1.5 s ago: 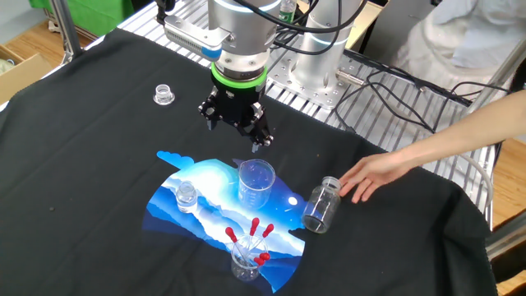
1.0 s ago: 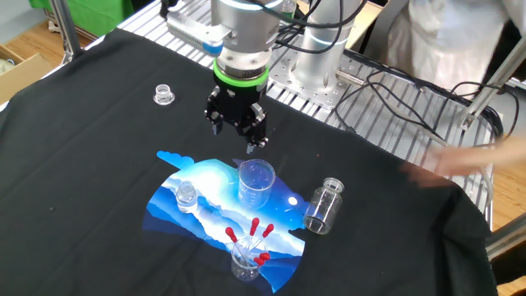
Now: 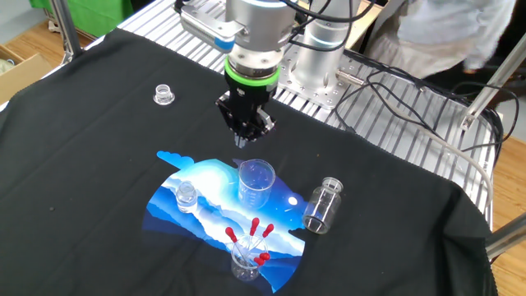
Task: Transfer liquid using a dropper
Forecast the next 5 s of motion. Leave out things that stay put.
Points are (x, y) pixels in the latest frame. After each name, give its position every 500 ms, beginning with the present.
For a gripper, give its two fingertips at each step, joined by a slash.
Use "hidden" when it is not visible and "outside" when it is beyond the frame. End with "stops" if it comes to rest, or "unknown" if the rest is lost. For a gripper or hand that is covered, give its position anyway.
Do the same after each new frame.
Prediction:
gripper: (241, 143)/(241, 143) (250, 149)/(250, 149) (263, 165)/(263, 165) (271, 180)/(271, 180) (270, 194)/(269, 193) (271, 202)/(270, 201) (274, 204)/(267, 197) (270, 202)/(270, 202) (270, 201)/(270, 201) (271, 202)/(271, 202) (281, 214)/(279, 211)

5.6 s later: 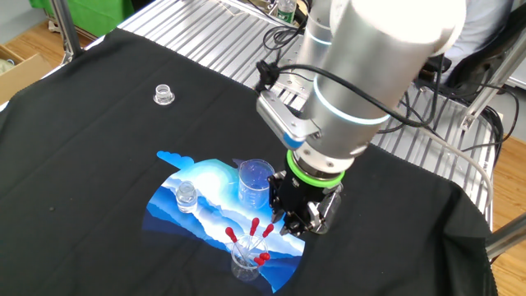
glass dropper with red bulb: (258, 243) (258, 243) (258, 243) (258, 243) (258, 243) (258, 243) (258, 243) (257, 243) (257, 241) (258, 235) (261, 227)
gripper: (284, 232)/(278, 224) (284, 232)/(278, 224) (278, 232)/(272, 224) (277, 235)/(271, 227) (274, 236)/(268, 228) (274, 236)/(268, 228) (274, 235)/(269, 228) (272, 232)/(271, 231) (271, 228)/(270, 228) (271, 221)/(270, 220) (272, 210)/(272, 209)

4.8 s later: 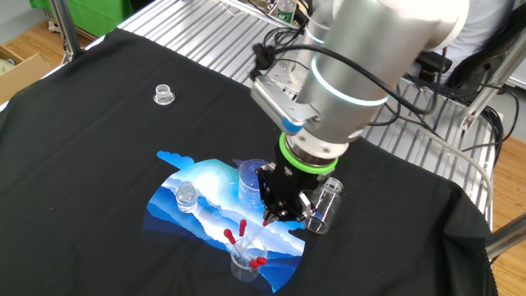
glass dropper with red bulb: (259, 232) (263, 219) (261, 210) (255, 203) (245, 196) (231, 191) (213, 189) (208, 190) stops
gripper: (271, 217)/(271, 217) (274, 204)/(273, 203) (275, 195)/(274, 194) (266, 185)/(266, 185) (254, 179)/(253, 179) (232, 173)/(231, 172) (213, 174)/(212, 174) stops

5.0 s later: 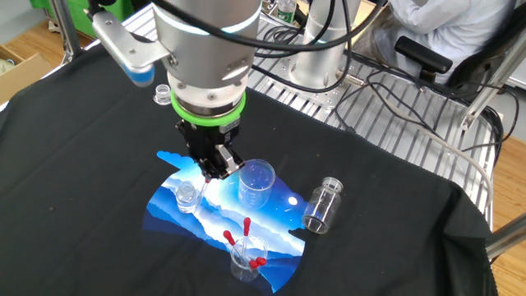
glass dropper with red bulb: (204, 191) (198, 179) (193, 172) (189, 166) (186, 162) (186, 167) (187, 170) (187, 173) (187, 178) (187, 181) (187, 184)
gripper: (210, 174)/(209, 173) (201, 159)/(200, 158) (188, 134)/(187, 133) (186, 137)/(186, 137) (187, 144)/(187, 143) (187, 151)/(186, 150) (187, 154)/(187, 153) (187, 158)/(186, 158) (188, 163)/(188, 163) (188, 166)/(188, 166) (188, 169)/(187, 168)

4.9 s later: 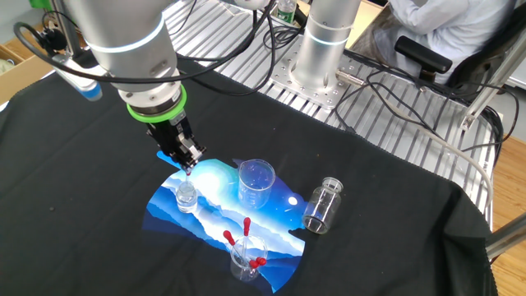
gripper: (188, 168)/(188, 168) (188, 170)/(187, 170) (188, 171)/(187, 171) (188, 172)/(187, 171) (188, 172)/(188, 171) (187, 173)/(187, 173) (187, 174)/(187, 173) (191, 176)/(185, 171) (194, 170)/(188, 165) (202, 157)/(195, 152) (203, 152)/(200, 150)

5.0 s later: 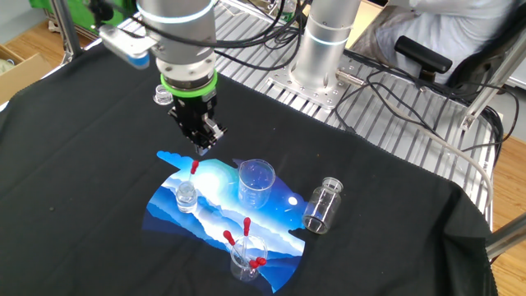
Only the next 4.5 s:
glass dropper with red bulb: (190, 180) (190, 180) (190, 181) (191, 185) (192, 183) (192, 183) (191, 183) (190, 185) (187, 191) (185, 192)
gripper: (203, 152)/(200, 150) (201, 153)/(201, 153) (197, 160)/(197, 160) (192, 168)/(192, 168) (198, 162)/(198, 162) (202, 160)/(202, 160) (206, 161)/(206, 161) (201, 167)/(201, 167) (194, 176)/(194, 176) (189, 178)/(189, 178)

